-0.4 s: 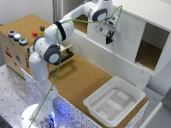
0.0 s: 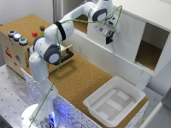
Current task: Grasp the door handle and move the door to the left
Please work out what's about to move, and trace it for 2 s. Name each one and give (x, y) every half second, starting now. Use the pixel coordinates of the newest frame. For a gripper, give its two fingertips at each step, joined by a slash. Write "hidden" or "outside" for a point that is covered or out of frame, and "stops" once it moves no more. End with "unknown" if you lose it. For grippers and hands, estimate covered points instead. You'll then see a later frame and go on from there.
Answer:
white sliding cabinet door: (114, 30) (113, 29) (111, 28) (107, 26) (101, 23)
gripper: (112, 34)/(106, 31) (110, 33)/(107, 31) (108, 31)/(105, 30) (103, 29)/(101, 28) (97, 26)/(95, 26)

